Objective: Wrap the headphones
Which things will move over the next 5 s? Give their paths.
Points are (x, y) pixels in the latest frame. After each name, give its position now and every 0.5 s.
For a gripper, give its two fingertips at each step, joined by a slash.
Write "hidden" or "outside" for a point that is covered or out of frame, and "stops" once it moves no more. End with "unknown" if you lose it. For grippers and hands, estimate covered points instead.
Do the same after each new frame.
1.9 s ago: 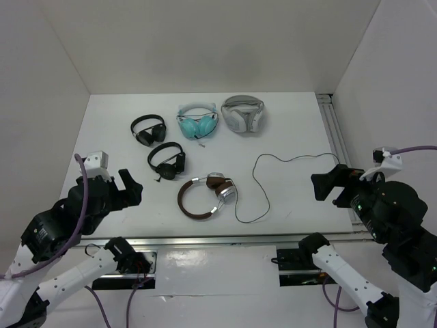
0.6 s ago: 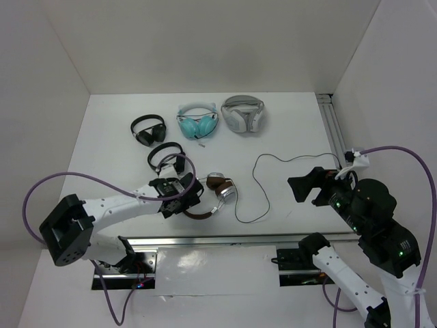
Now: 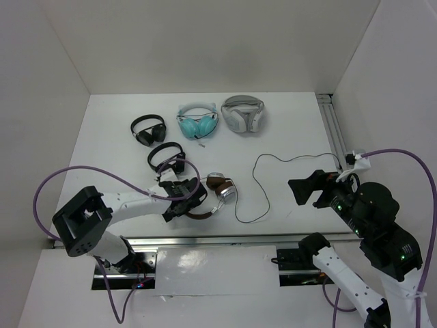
brown and silver headphones with black cable: (207, 195) (207, 195) (206, 185) (191, 158) (179, 130) (176, 121) (170, 120) (166, 133) (173, 148) (191, 168) (210, 215)
robot's left gripper: (172, 214)/(192, 204) (183, 209)/(183, 209) (180, 210)/(180, 210) (139, 145)/(139, 145) (144, 125)/(144, 125) (140, 119)/(140, 119) (133, 119)/(133, 119) (127, 137)/(127, 137) (141, 145)/(141, 145) (157, 165)/(157, 165) (195, 187)/(195, 187)
robot's right gripper: (290, 179)/(313, 178) (289, 179)/(313, 177) (271, 189)/(288, 175) (253, 189)/(265, 171) (230, 174)/(243, 160) (225, 173)/(235, 165) (233, 177)/(234, 176) (232, 185)/(232, 185) (225, 183)/(225, 183) (228, 178)/(228, 178) (230, 177)/(230, 177)

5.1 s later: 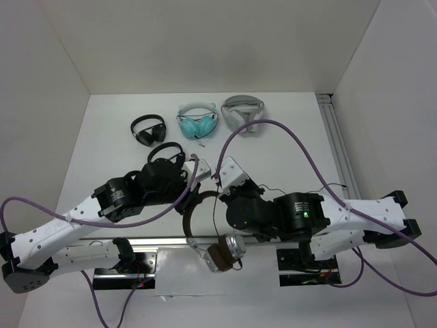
brown and silver headphones with black cable: (214, 232) (208, 248) (201, 244) (206, 236) (216, 208) (204, 173) (191, 139) (178, 132) (166, 142) (178, 153) (191, 180)
robot's left gripper: (202, 199)/(202, 199) (202, 211)/(202, 211) (193, 204)/(193, 204) (199, 197)/(199, 197) (198, 177)/(198, 177) (181, 144)/(181, 144) (158, 131)/(158, 131) (138, 128)/(138, 128) (131, 146)/(131, 146) (142, 155)/(142, 155) (161, 173)/(161, 173)
robot's right gripper: (233, 176)/(233, 176) (239, 183)/(239, 183) (234, 187)/(234, 187) (210, 188)/(213, 185) (212, 186)/(217, 181) (211, 197)/(214, 194) (214, 203)/(214, 203) (205, 226)/(205, 226) (204, 236)/(204, 236) (202, 232)/(202, 232) (212, 215)/(212, 215)

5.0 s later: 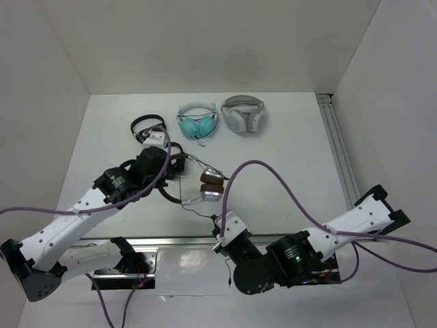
brown and silver headphones with black cable: (191, 180) (207, 220) (216, 223) (214, 230) (213, 221) (210, 213) (210, 199) (212, 178) (214, 158) (209, 152) (198, 152)
robot's left gripper: (161, 173)/(161, 173) (188, 198)/(188, 198) (190, 204)/(190, 204) (191, 208)/(191, 208) (187, 201)/(187, 201) (182, 194)/(182, 194) (177, 173)/(177, 173) (177, 151)/(177, 151) (177, 147)/(177, 147) (173, 147)/(173, 147) (147, 142)/(147, 142)
robot's right gripper: (212, 215)/(212, 215) (222, 193)/(222, 193) (248, 160)/(248, 160) (243, 152)/(243, 152) (254, 141)/(254, 141) (241, 150)/(241, 150) (215, 171)/(215, 171) (206, 192)/(206, 192) (208, 200)/(209, 198) (206, 201)/(206, 201) (199, 227)/(199, 227)

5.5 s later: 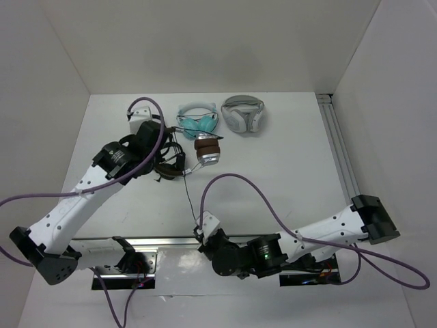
brown and silver headphones with black cable: (187, 152) (201, 190) (209, 233) (214, 254) (211, 249) (207, 247) (204, 240) (196, 223) (199, 221) (204, 229) (200, 228)
robot's left gripper: (152, 153)/(152, 153) (175, 180)/(175, 180) (188, 209)/(188, 209) (200, 224)/(200, 224) (197, 220)/(197, 220) (193, 216)/(193, 216) (185, 211)/(185, 211) (174, 197)/(174, 197) (178, 197)/(178, 197) (186, 206)/(186, 206) (182, 204)/(182, 204)
robot's right gripper: (195, 232)/(195, 232) (201, 217)/(201, 217) (216, 212)/(217, 211) (225, 213)/(226, 212) (230, 213)/(232, 209) (224, 209)/(228, 203) (222, 209)/(231, 197) (223, 207)/(241, 188) (227, 203)/(248, 184) (229, 200)/(251, 181) (225, 205)/(245, 185)

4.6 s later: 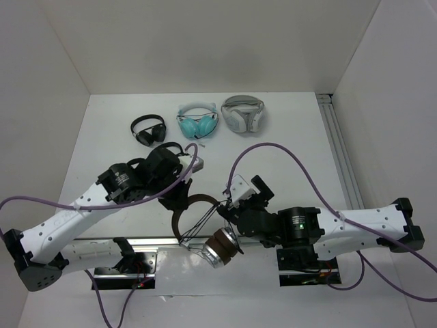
brown and silver headphones with black cable: (206, 230) (198, 226) (188, 204) (182, 178) (165, 181) (141, 171) (122, 169) (112, 174) stops
robot's left gripper: (187, 206)/(187, 206) (180, 201)/(180, 201) (167, 185)/(167, 185) (153, 176)/(153, 176) (137, 188)/(137, 188) (119, 189)/(119, 189) (100, 196)/(100, 196) (105, 203)/(107, 197) (101, 193)/(108, 172) (102, 184)/(115, 165) (93, 195)/(114, 183)
robot's right gripper: (229, 199)/(250, 181) (225, 207)/(244, 186) (227, 204)/(247, 184) (247, 176)/(274, 169) (253, 171)/(282, 166) (237, 177)/(265, 170) (225, 190)/(250, 179) (228, 190)/(252, 179) (225, 195)/(248, 182) (228, 183)/(254, 173) (248, 179)/(273, 169)

